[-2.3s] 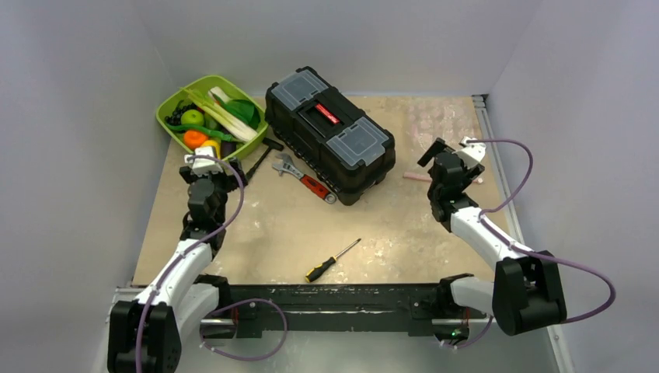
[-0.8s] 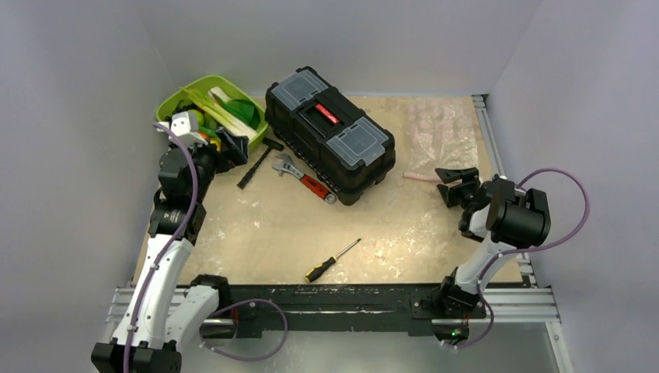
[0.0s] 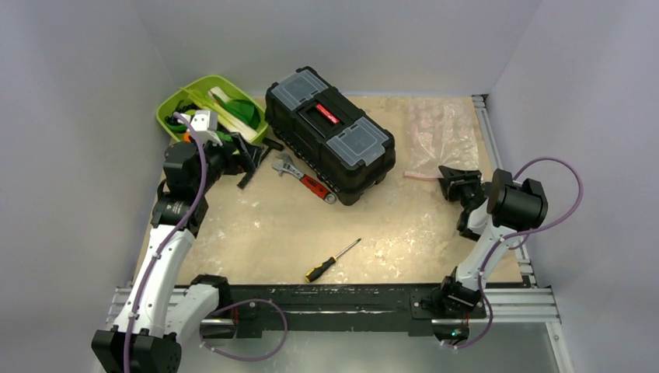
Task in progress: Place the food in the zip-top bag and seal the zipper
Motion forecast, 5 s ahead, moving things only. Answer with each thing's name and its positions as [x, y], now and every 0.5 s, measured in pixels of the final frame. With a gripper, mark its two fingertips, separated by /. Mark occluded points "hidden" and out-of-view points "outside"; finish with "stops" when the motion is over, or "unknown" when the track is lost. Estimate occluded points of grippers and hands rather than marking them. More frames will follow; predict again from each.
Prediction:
clear zip-top bag with pink zipper: [442, 140] [451, 133] [452, 114] [385, 113] [306, 142] [305, 162] [303, 182] [299, 189] [298, 190] [292, 189] [293, 194]
robot's left gripper: [234, 146]/[261, 147] [251, 149]/[275, 156] [263, 156]/[287, 165] [230, 174]/[256, 181] [169, 202]/[202, 205] [252, 213]/[274, 217] [272, 206]/[297, 218] [281, 199]/[302, 211] [289, 202]/[298, 207] [281, 204]/[301, 216] [274, 202]/[298, 213]
robot's right gripper: [440, 166]/[439, 174] [445, 162]/[445, 162] [454, 117]/[454, 118] [377, 100]/[378, 100] [281, 175]/[281, 174] [297, 203]/[297, 203] [300, 200]/[301, 200] [299, 200]/[300, 201] [297, 202]/[298, 202] stops

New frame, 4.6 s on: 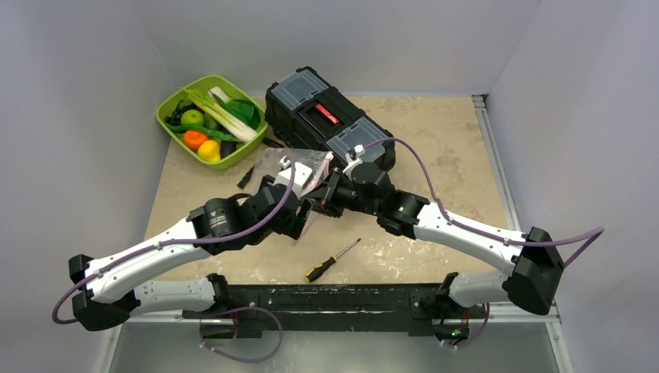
clear zip-top bag with pink zipper: [289, 189] [294, 197] [290, 198] [280, 198] [272, 195] [271, 194] [277, 194] [297, 196] [341, 204] [362, 217] [329, 227]
robot's left gripper: [279, 204]/[303, 217] [278, 203]/[299, 213] [286, 210]/[289, 212] [272, 207]/[273, 207] [268, 205]/[269, 205] [271, 204]/[272, 205] [273, 204]/[274, 204] [278, 203]/[279, 204] [295, 205]/[319, 212] [266, 209]/[293, 219] [259, 213]/[286, 218]
robot's right gripper: [297, 202]/[298, 203] [293, 207]/[293, 207] [288, 205]/[289, 205] [305, 213]/[328, 215] [298, 205]/[319, 206] [288, 202]/[311, 202] [290, 191]/[313, 191] [295, 198]/[298, 198] [365, 188]/[366, 187] [384, 213]/[385, 213] [305, 212]/[306, 211]

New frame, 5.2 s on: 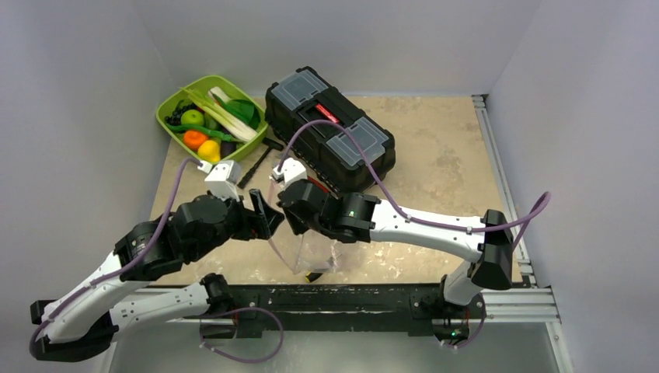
clear zip-top bag with pink zipper: [307, 231] [300, 222] [297, 217] [302, 217] [300, 209] stops
celery stalk: [221, 115] [221, 115] [221, 115] [221, 115] [221, 115] [221, 115] [221, 115] [221, 115] [221, 114] [218, 110] [214, 103]
robot's left gripper: [256, 212]/[283, 214] [259, 211]/[264, 210] [266, 209]/[267, 208] [257, 208]/[273, 205] [225, 197]/[259, 196] [198, 157]/[225, 137] [210, 139]/[221, 116] [204, 108]/[213, 90] [208, 117]/[213, 100] [216, 109]/[216, 108] [195, 88]/[195, 87]
robot's right gripper: [287, 216]/[288, 215] [278, 207]/[279, 206] [280, 204]/[290, 197] [283, 202]/[284, 201] [286, 192]/[287, 191] stops

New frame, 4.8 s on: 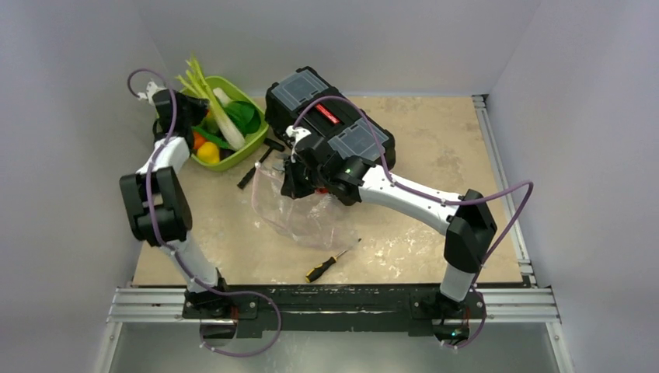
clear zip-top bag with pink zipper: [300, 208] [300, 208] [297, 206] [294, 202] [293, 202] [296, 211] [279, 210] [271, 196] [270, 189] [268, 186] [262, 176]
celery stalk: [214, 105] [213, 97] [226, 106] [242, 120] [240, 120] [247, 124] [246, 138] [250, 154] [263, 184] [262, 181] [256, 168]
long green cucumber: [204, 133] [194, 138] [192, 139] [192, 139] hidden [192, 139] stops
robot's left gripper: [205, 101]/[205, 100] [197, 89]/[197, 88] [213, 110]/[214, 110] [229, 118]/[229, 118] [225, 118]/[225, 119] [234, 121]/[234, 121] [236, 139]/[237, 140] [237, 146]/[238, 147] [233, 164]/[248, 162] [226, 179]/[243, 172] [214, 167]/[234, 162]
robot's right gripper: [283, 191]/[284, 191] [281, 191]/[281, 191] [271, 188]/[272, 188] [265, 181]/[266, 181] [266, 182]/[267, 183] [267, 182]/[267, 182] [263, 169]/[263, 169] [255, 152]/[255, 152] [255, 158]/[255, 158] [257, 160]/[258, 161] [242, 141]/[243, 141]

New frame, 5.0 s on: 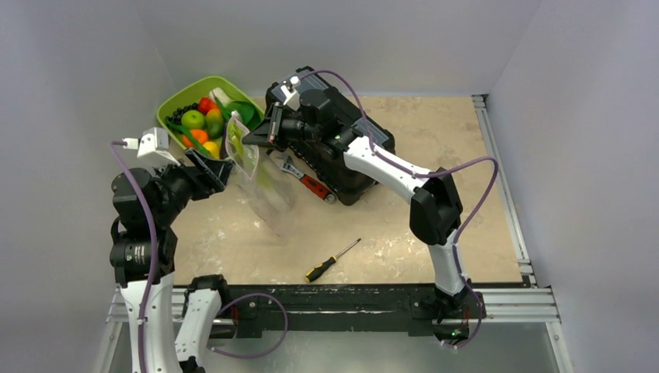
clear zip-top bag with pink zipper: [262, 175] [258, 175] [257, 174] [257, 172] [264, 182] [276, 190] [273, 191] [270, 193] stops
celery stalk: [255, 167] [254, 165] [253, 164] [252, 163] [258, 173] [267, 185] [265, 187] [263, 189] [260, 192] stops
robot's left gripper: [212, 166]/[232, 161] [218, 157]/[232, 153] [236, 156]/[239, 155] [234, 153]/[235, 153] [240, 168]/[241, 168] [246, 181]/[247, 181] [232, 181]/[243, 177] [220, 172]/[234, 168] [230, 174]/[242, 173] [219, 175]/[240, 175] [216, 164]/[230, 163]
robot's right gripper: [243, 141]/[243, 142] [245, 141]/[246, 141] [244, 142]/[244, 142] [249, 137]/[250, 137] [259, 137]/[259, 137] [259, 156]/[260, 156] [255, 160]/[255, 160] [254, 160]/[255, 159] [249, 163]/[250, 162] stops

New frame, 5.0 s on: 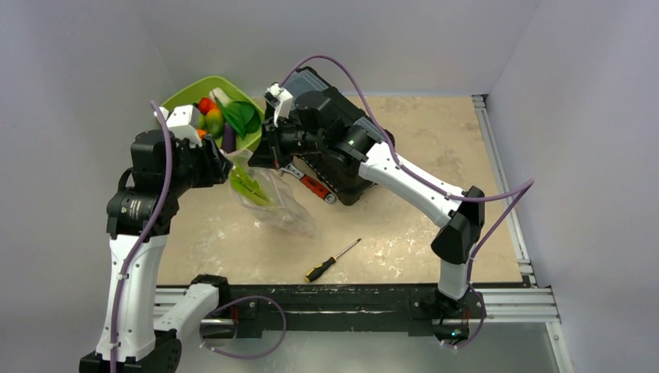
clear zip-top bag with pink zipper: [268, 195] [257, 187] [246, 171] [257, 188] [267, 199] [274, 203] [281, 204] [288, 204] [296, 204] stops
celery stalk: [257, 192] [248, 186] [249, 191] [261, 207] [270, 218] [277, 223] [285, 223] [293, 222] [302, 222] [308, 223] [309, 227]
robot's left gripper: [216, 164]/[231, 163] [221, 153]/[222, 153] [215, 143]/[216, 143] [230, 170]/[231, 170] [243, 167]/[244, 167] [264, 166]/[265, 166] [265, 164]/[265, 164] [274, 168]/[274, 168] [283, 168]/[284, 168] [284, 170]/[284, 170] [257, 169]/[275, 168]
robot's right gripper: [249, 163]/[250, 162] [245, 162]/[246, 161] [240, 144]/[241, 143] [267, 167]/[268, 166] [282, 185]/[298, 172] [286, 203]/[295, 192] [275, 204]/[279, 201] [282, 226]/[304, 213] [296, 230]/[306, 225] [306, 230]/[307, 229] [309, 219]/[311, 218]

